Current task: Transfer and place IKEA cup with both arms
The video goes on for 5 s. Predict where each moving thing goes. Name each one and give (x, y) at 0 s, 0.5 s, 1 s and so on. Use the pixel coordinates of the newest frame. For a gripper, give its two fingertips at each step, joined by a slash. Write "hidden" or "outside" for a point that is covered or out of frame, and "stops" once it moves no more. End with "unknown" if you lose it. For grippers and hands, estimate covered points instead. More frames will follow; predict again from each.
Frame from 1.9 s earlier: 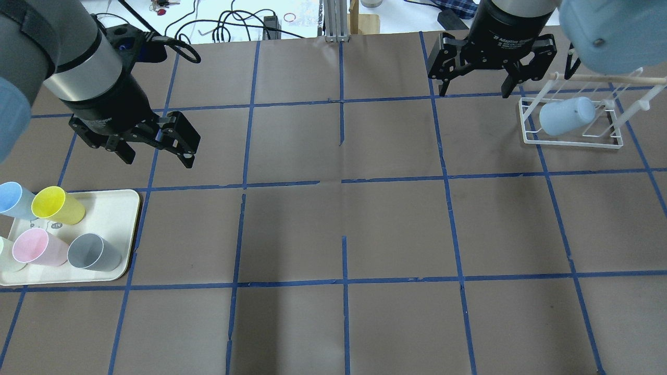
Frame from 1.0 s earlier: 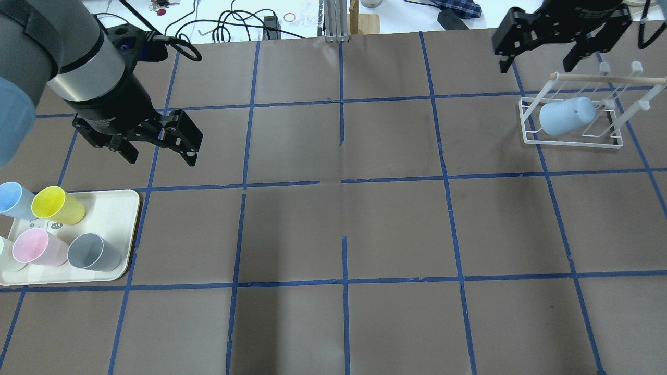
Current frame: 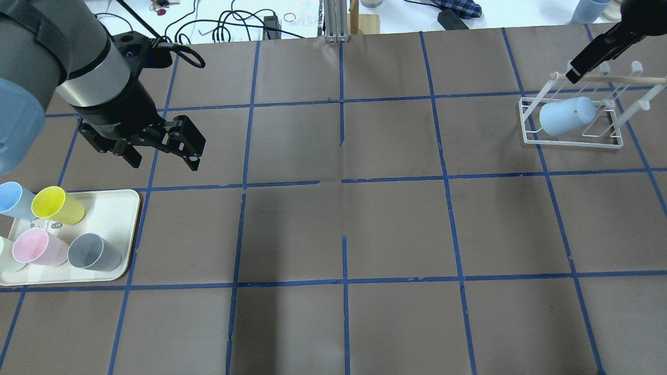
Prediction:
light blue cup: (567, 116) (567, 116) (567, 116) (567, 116) (567, 116) (567, 116) (567, 115) (570, 111) (582, 97) (580, 101) (559, 117)
robot's left gripper: (141, 163)/(194, 165) (141, 166)/(193, 168) (139, 166)/(192, 169) (139, 167)/(192, 170) (139, 167)/(191, 169) (138, 167)/(191, 169) (139, 166)/(191, 168) (139, 166)/(192, 168) (150, 156)/(199, 150) (199, 137)/(238, 118) (234, 107)/(257, 66)
robot's right gripper: (572, 79)/(609, 57) (573, 104)/(603, 80) (581, 125)/(602, 98) (581, 133)/(599, 105) (577, 130)/(594, 103) (572, 129)/(589, 102) (569, 129)/(585, 104) (574, 121)/(586, 102) (590, 105)/(603, 84) (593, 109)/(608, 90) (563, 122)/(579, 112)

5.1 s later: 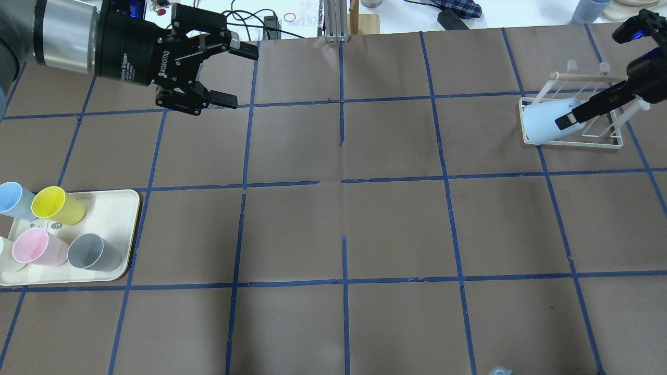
light blue cup: (553, 121) (520, 132) (497, 135) (465, 121) (431, 105) (406, 96) (382, 89) (369, 89) stops
robot's left gripper: (239, 101)/(258, 56) (266, 91)/(269, 34) (282, 98)/(283, 41) (298, 99)/(299, 41) (307, 92)/(304, 35) (310, 82)/(306, 27) (335, 78)/(331, 23) (344, 82)/(341, 29) (352, 88)/(351, 35) (361, 82)/(361, 45) (365, 70)/(365, 60)
robot's right gripper: (557, 125)/(573, 118) (524, 131)/(536, 137) (506, 127)/(513, 147) (475, 111)/(478, 138) (436, 86)/(437, 119) (411, 74)/(412, 108) (393, 77)/(396, 112) (380, 77)/(384, 112) stops

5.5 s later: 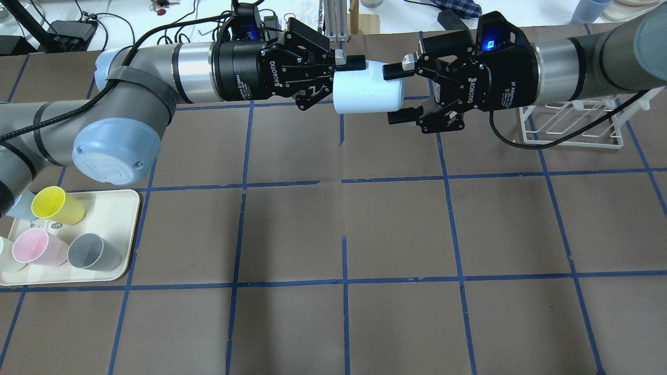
light blue cup: (368, 87) (360, 89) (334, 94) (292, 103) (248, 115) (181, 138) (102, 165) (82, 187) (85, 195) (92, 200) (99, 205)
robot's left gripper: (365, 67)/(365, 64) (363, 66)/(363, 64) (329, 76)/(329, 73) (295, 82)/(296, 80) (260, 96)/(261, 95) (193, 128)/(195, 127) (117, 157)/(119, 157) (95, 184)/(96, 184) (100, 191)/(102, 191) (106, 196)/(108, 196) (109, 199)/(113, 199)
robot's right gripper: (381, 76)/(385, 115) (384, 69)/(389, 120) (383, 69)/(389, 120) (383, 69)/(389, 120) (388, 105)/(401, 147) (406, 148)/(442, 168) (445, 144)/(498, 139) (457, 114)/(513, 107) (454, 101)/(510, 96) (452, 100)/(508, 95) (447, 101)/(502, 98)

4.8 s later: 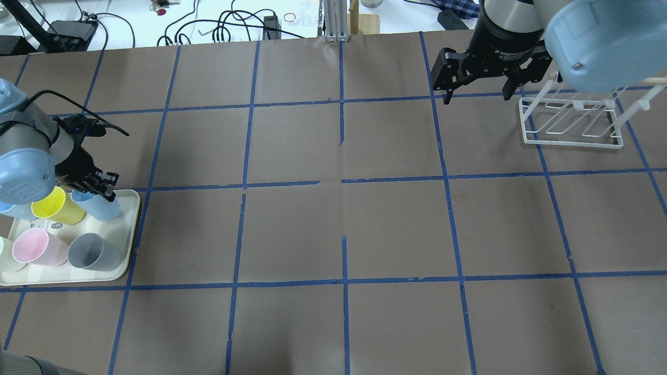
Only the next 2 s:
robot's left gripper: (109, 198)/(111, 198) (100, 199)/(117, 200) (65, 175)/(106, 177) (99, 146)/(148, 149) (139, 153)/(190, 158)

